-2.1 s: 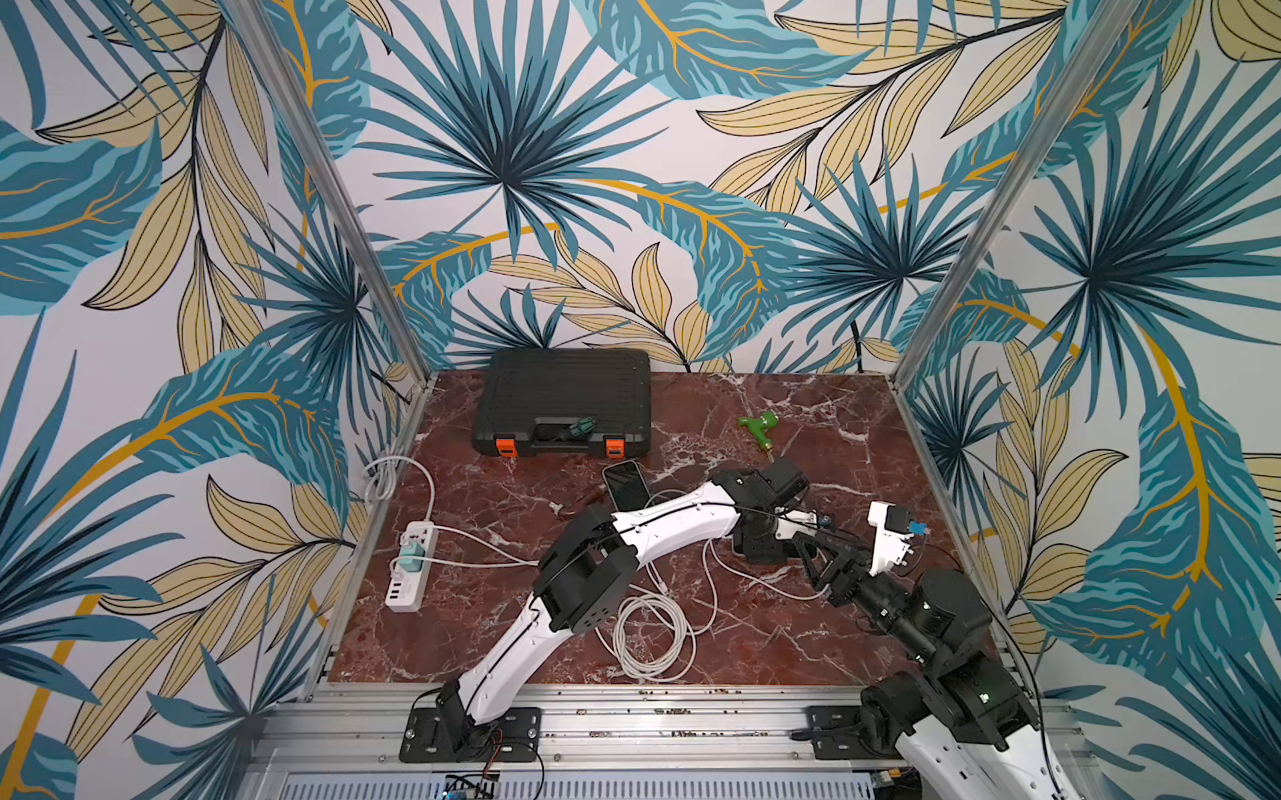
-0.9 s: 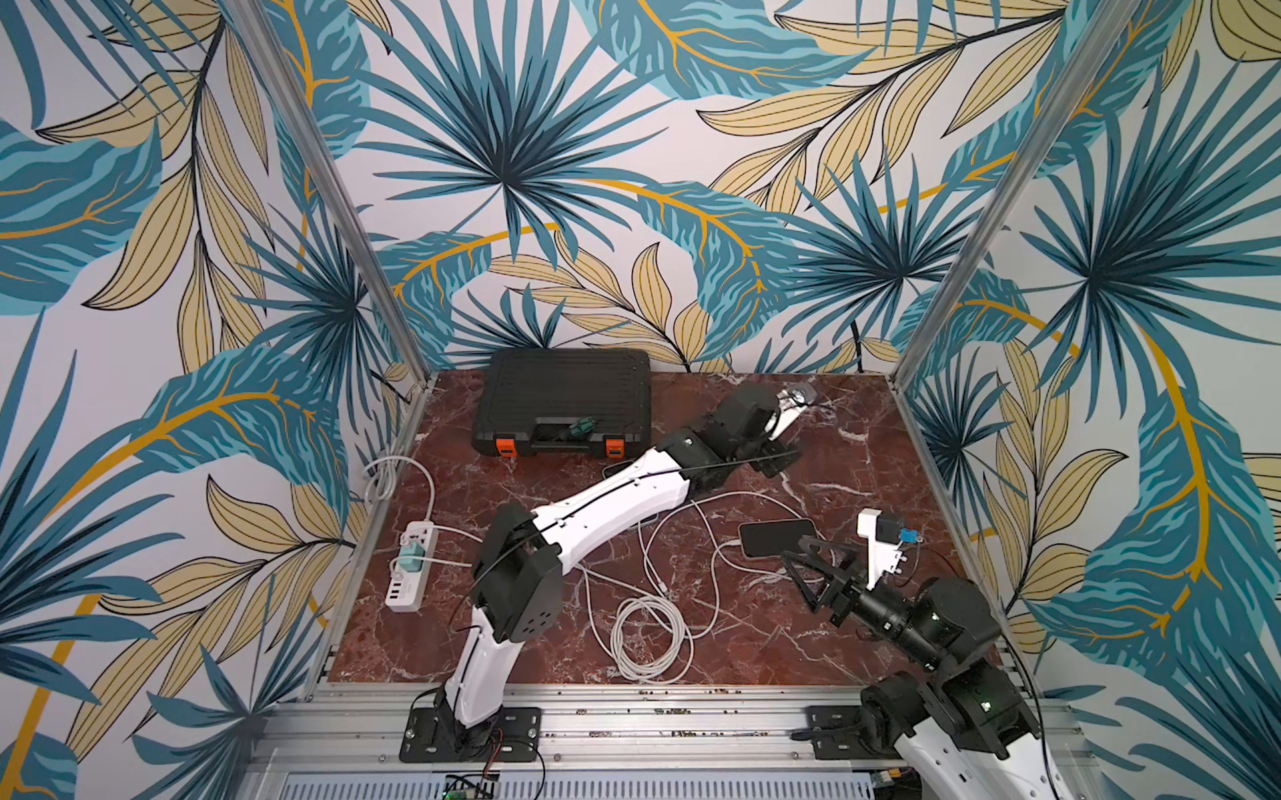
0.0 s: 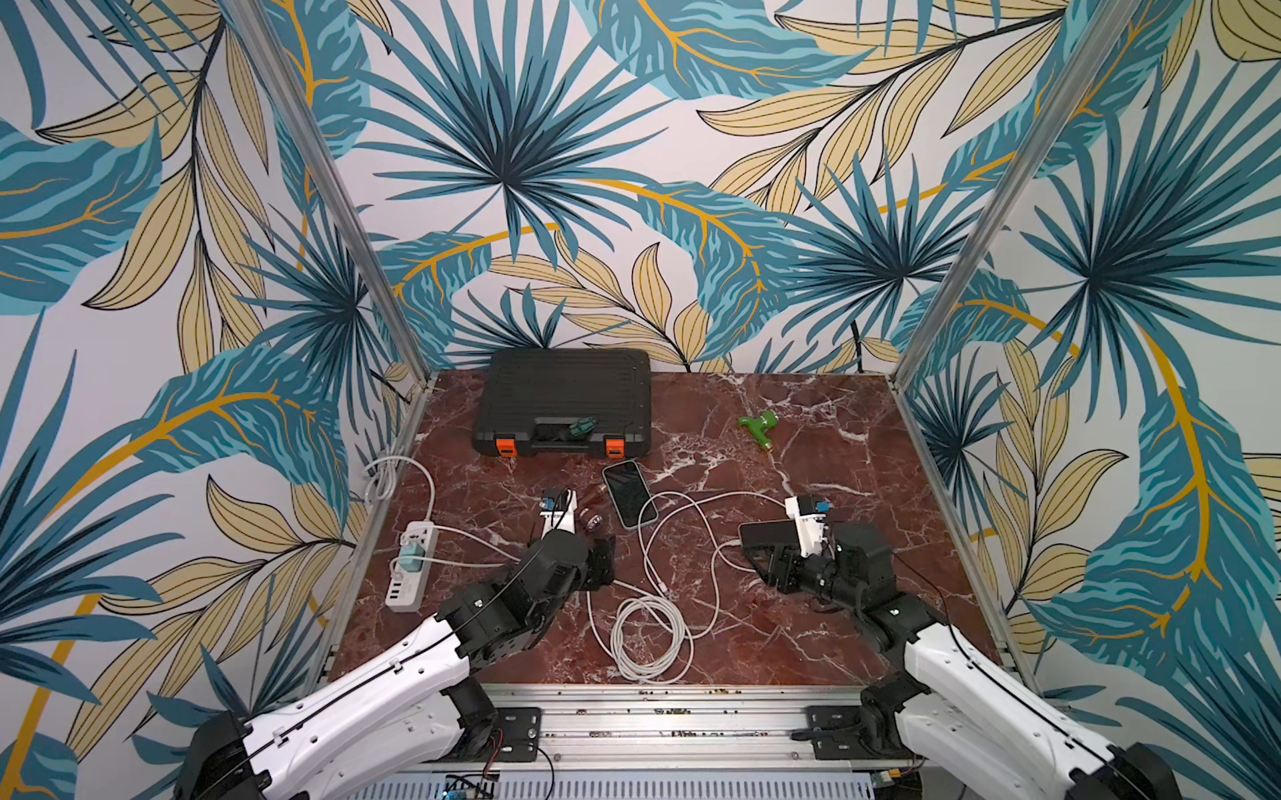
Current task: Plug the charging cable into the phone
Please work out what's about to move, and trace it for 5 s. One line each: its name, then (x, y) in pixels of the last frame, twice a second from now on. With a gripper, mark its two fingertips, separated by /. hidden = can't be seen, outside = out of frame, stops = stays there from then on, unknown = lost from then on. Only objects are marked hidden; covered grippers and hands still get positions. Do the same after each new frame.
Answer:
left gripper: (596, 574)/(612, 550) (601, 580)/(617, 556) (598, 584)/(614, 560) (594, 587)/(610, 563) (593, 588)/(609, 564) (618, 576)/(636, 549) (650, 559)/(671, 530) (660, 554)/(679, 529) (663, 548)/(680, 528) (670, 514)/(673, 504) (686, 514)/(685, 505)
right gripper: (759, 578)/(753, 544) (686, 545)/(683, 518) (644, 537)/(642, 515) (636, 538)/(634, 522) (638, 535)/(636, 525) (645, 503)/(645, 496) (664, 480)/(664, 474) (663, 485)/(663, 479) (663, 486)/(663, 480) (715, 531)/(700, 493) (709, 537)/(724, 499)

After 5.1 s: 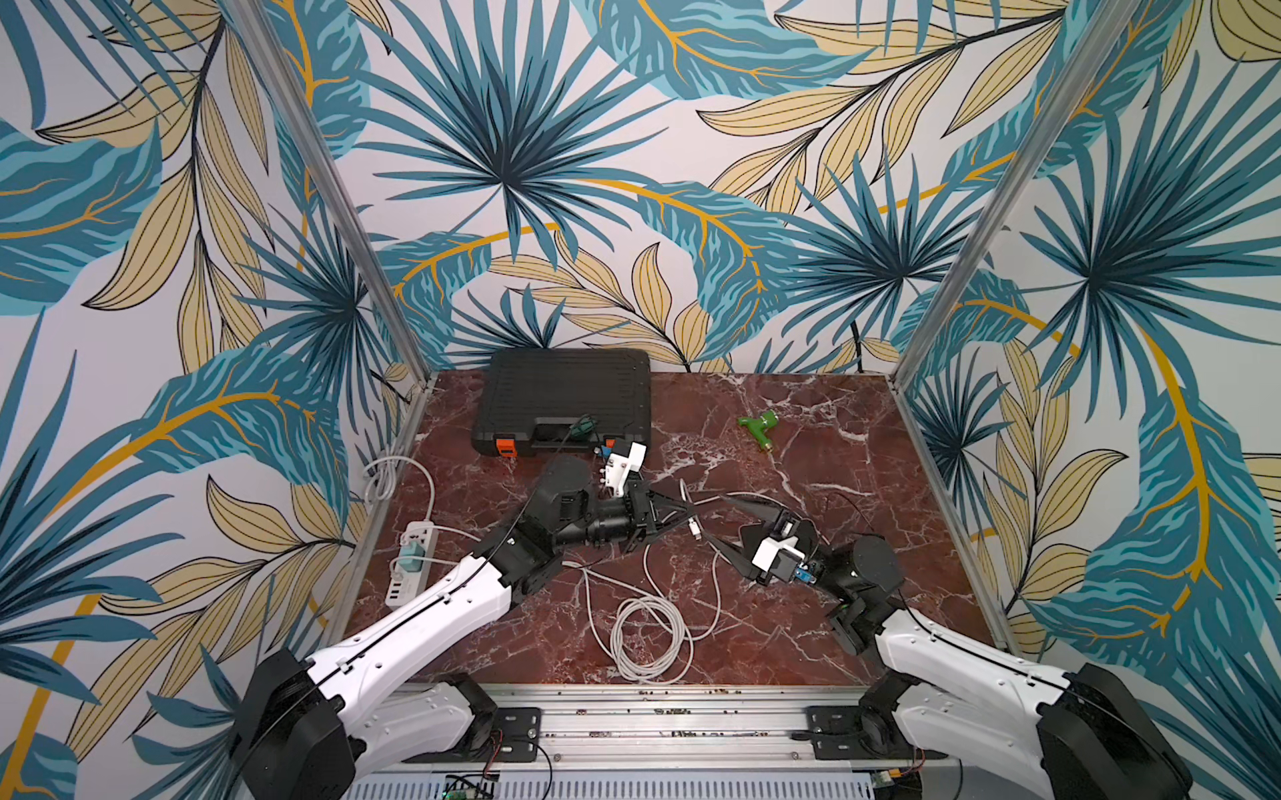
left gripper: (691, 514)/(689, 506) (705, 516)/(703, 508) (707, 516)/(705, 508) (708, 517)/(706, 509) (709, 518)/(707, 510) (706, 521)/(704, 509) (688, 524)/(687, 502) (658, 524)/(653, 499) (677, 541)/(673, 518) (690, 534)/(685, 518) (689, 523)/(686, 513)
right gripper: (707, 538)/(731, 500) (712, 538)/(718, 511) (711, 535)/(715, 512) (708, 534)/(713, 516) (706, 533)/(711, 520) (704, 531)/(707, 522) (705, 521)/(707, 515) (708, 502)/(710, 495) (695, 505)/(695, 498) stops

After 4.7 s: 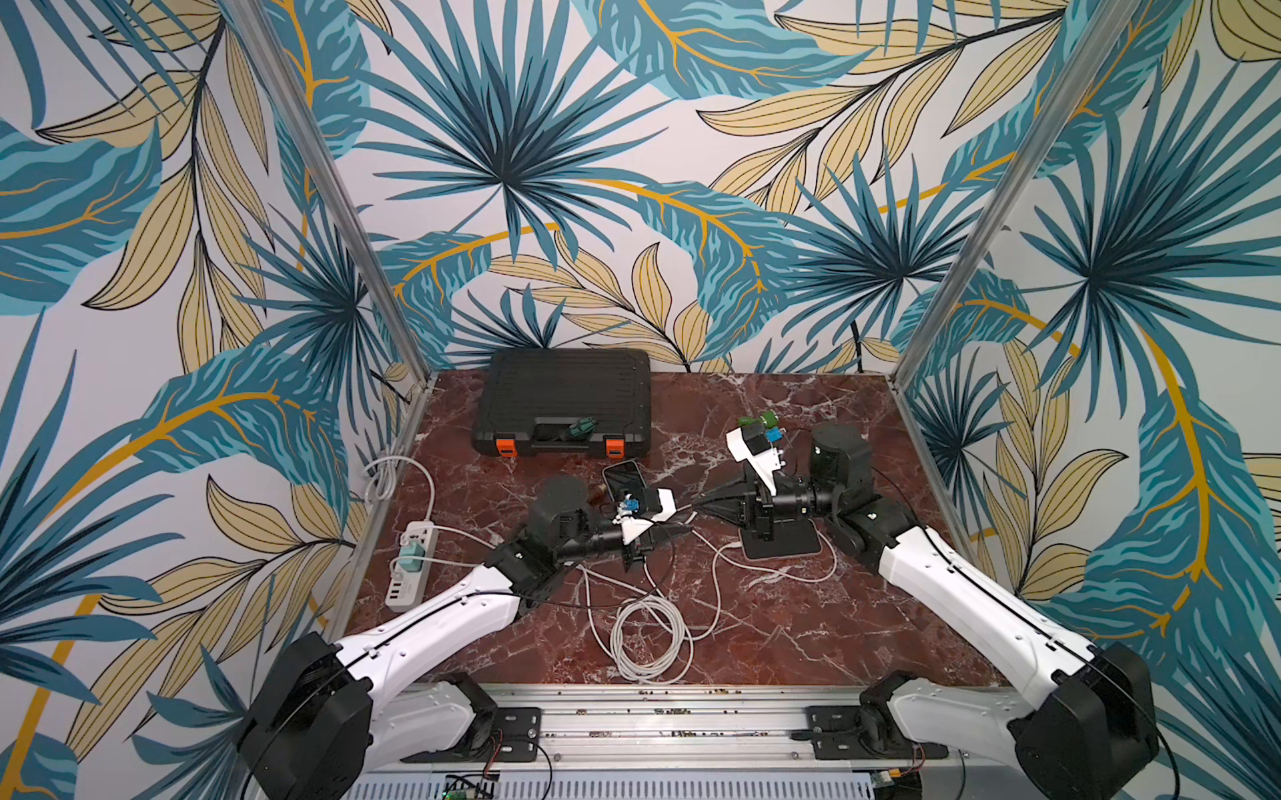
left gripper: (691, 530)/(686, 518) (689, 519)/(686, 510) (689, 512)/(686, 504) (690, 512)/(688, 504) (692, 512)/(690, 504) (693, 513)/(689, 503) (652, 528)/(646, 503) (607, 523)/(617, 494) (607, 505)/(640, 488) (608, 501)/(649, 487) (608, 498)/(657, 486)

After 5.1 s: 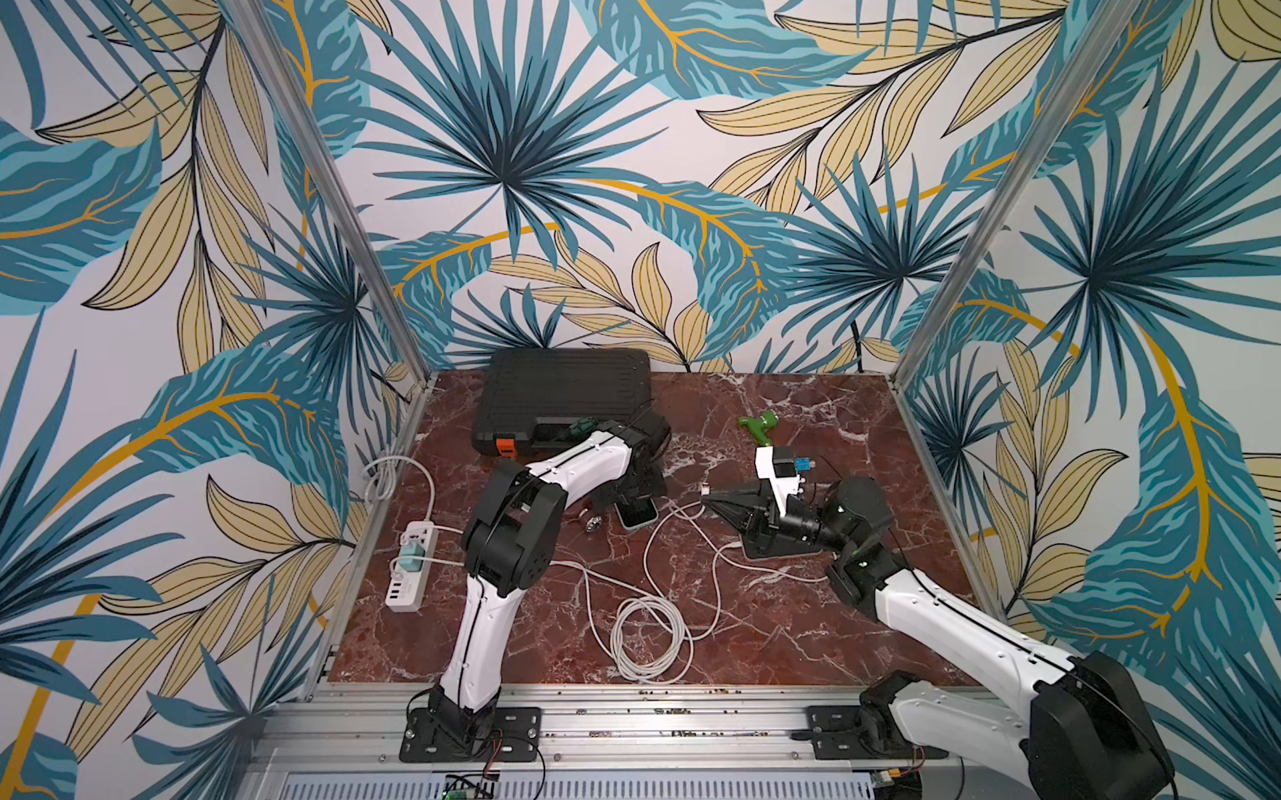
black phone with light rim: (631, 494) (631, 494) (631, 494) (630, 494) (629, 496) (630, 475) (627, 439) (627, 437) (628, 443) stops
left gripper: (608, 498)/(657, 486) (611, 500)/(656, 488) (612, 500)/(655, 488) (612, 500)/(652, 488) (611, 500)/(649, 490) (612, 477)/(652, 471) (608, 444)/(648, 433) (609, 443)/(649, 431) (610, 449)/(650, 437) stops
right gripper: (703, 502)/(703, 496) (705, 504)/(705, 498) (705, 504)/(705, 498) (705, 504)/(705, 498) (706, 504)/(706, 498) (703, 506)/(703, 500) (684, 502)/(684, 496) (658, 501)/(658, 495) (647, 497)/(647, 491) stops

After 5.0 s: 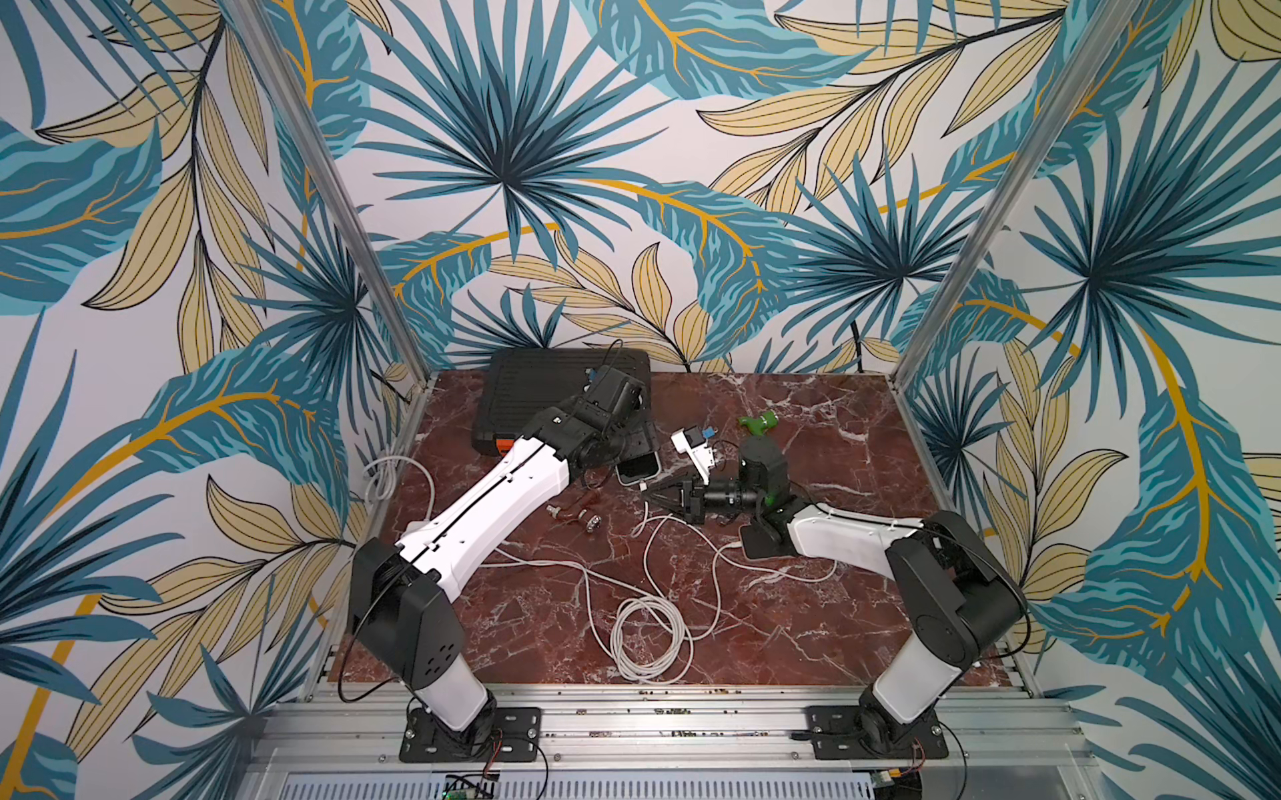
black phone with light rim: (633, 450) (634, 450) (634, 452) (634, 454) (633, 455) (633, 457) (633, 459) (635, 465) (637, 470) (632, 472) (599, 490)
left gripper: (614, 456)/(654, 444) (614, 456)/(654, 444) (616, 458)/(656, 447) (616, 460)/(656, 450) (615, 461)/(655, 451) (614, 463)/(654, 453) (614, 465)/(654, 455) (617, 471)/(657, 461) (618, 476)/(659, 466) (614, 478)/(654, 468) (581, 499)/(618, 482)
right gripper: (643, 498)/(643, 492) (643, 503)/(643, 497) (643, 506)/(643, 500) (643, 506)/(643, 500) (643, 506)/(643, 500) (643, 507)/(643, 501) (643, 508)/(643, 502) (643, 512)/(643, 506) (645, 514)/(645, 508) (649, 517)/(649, 507) (666, 523)/(668, 505)

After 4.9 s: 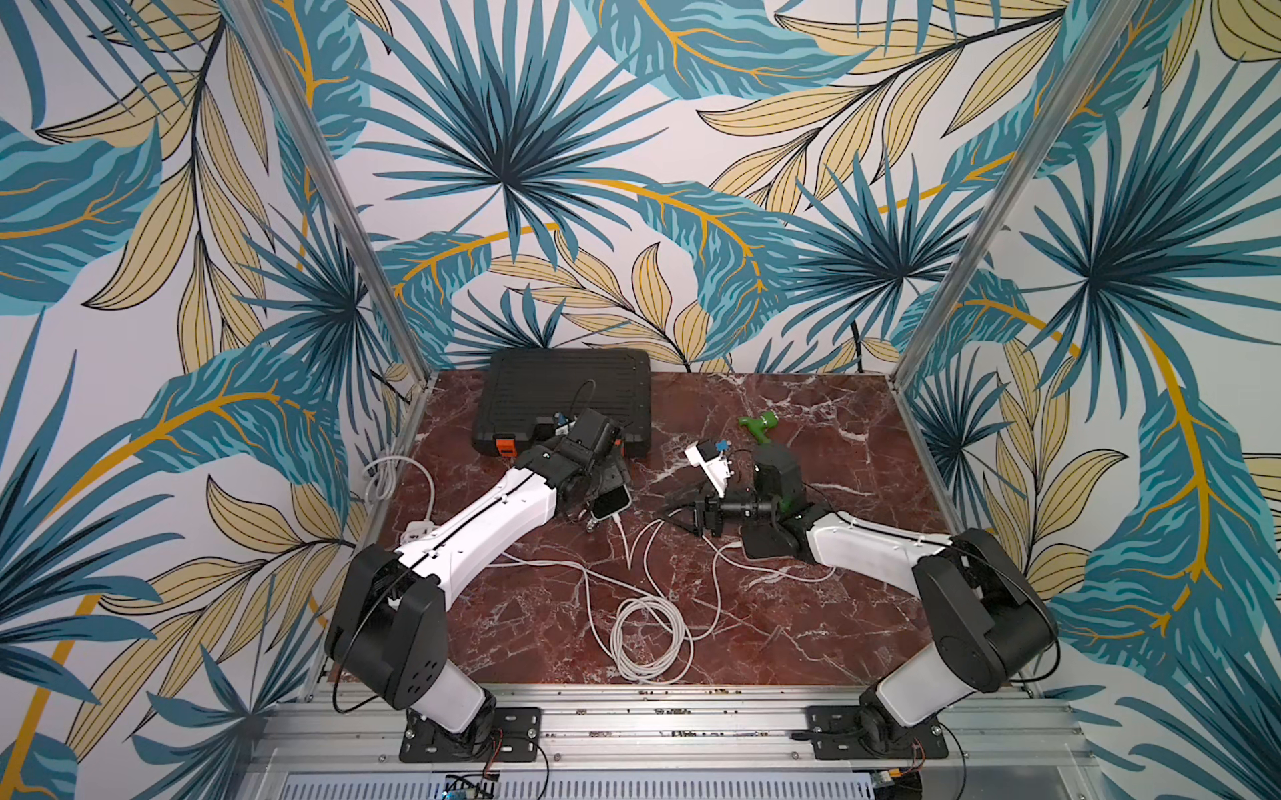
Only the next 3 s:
black phone with light rim: (602, 486) (574, 517) (560, 543) stops
left gripper: (584, 494)/(622, 478) (562, 530)/(592, 506) (553, 558)/(576, 531) (524, 539)/(567, 514) (479, 526)/(540, 503) (445, 520)/(515, 501) (456, 500)/(530, 493)
right gripper: (665, 522)/(667, 504) (675, 531)/(680, 514) (680, 531)/(687, 513) (723, 522)/(719, 487) (785, 521)/(820, 505) (833, 516)/(919, 528) (846, 486)/(920, 508)

